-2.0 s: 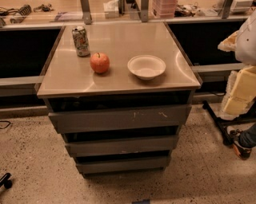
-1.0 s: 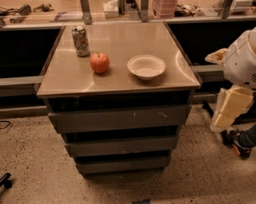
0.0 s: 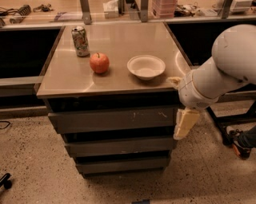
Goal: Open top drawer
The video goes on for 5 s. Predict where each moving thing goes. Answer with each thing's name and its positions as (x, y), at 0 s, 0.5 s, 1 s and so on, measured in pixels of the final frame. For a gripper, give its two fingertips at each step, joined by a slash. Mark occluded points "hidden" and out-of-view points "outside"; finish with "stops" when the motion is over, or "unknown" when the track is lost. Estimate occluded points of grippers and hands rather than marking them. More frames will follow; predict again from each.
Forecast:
robot gripper: (167, 80)/(176, 138) (167, 82)/(177, 140) (166, 90)/(178, 146) (157, 99)/(171, 153) (151, 103)/(165, 154) (146, 102)/(159, 149) (140, 99)/(152, 143) (140, 100)/(152, 143) (140, 101)/(154, 145) (138, 103)/(154, 146) (138, 106)/(156, 149)

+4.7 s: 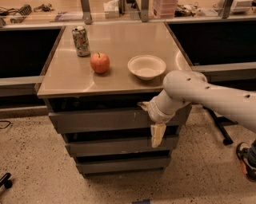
robot gripper: (138, 104)/(154, 147) (138, 107)/(157, 151) (140, 113)/(161, 159) (142, 118)/(164, 164) (142, 116)/(164, 163) (145, 109)/(164, 154) (147, 101)/(163, 144) (147, 97)/(161, 139) (145, 99)/(159, 139) (147, 102)/(160, 145) (147, 104)/(160, 149)

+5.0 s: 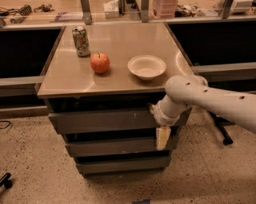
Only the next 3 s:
gray drawer: (120, 116) (120, 118) (120, 120) (120, 123) (121, 126) (121, 129) (122, 133)
robot gripper: (147, 104)/(160, 149) (148, 106)/(161, 151) (149, 109)/(163, 153) (149, 112)/(165, 156) (150, 116)/(168, 160) (155, 122)/(178, 164) (159, 128)/(188, 168)

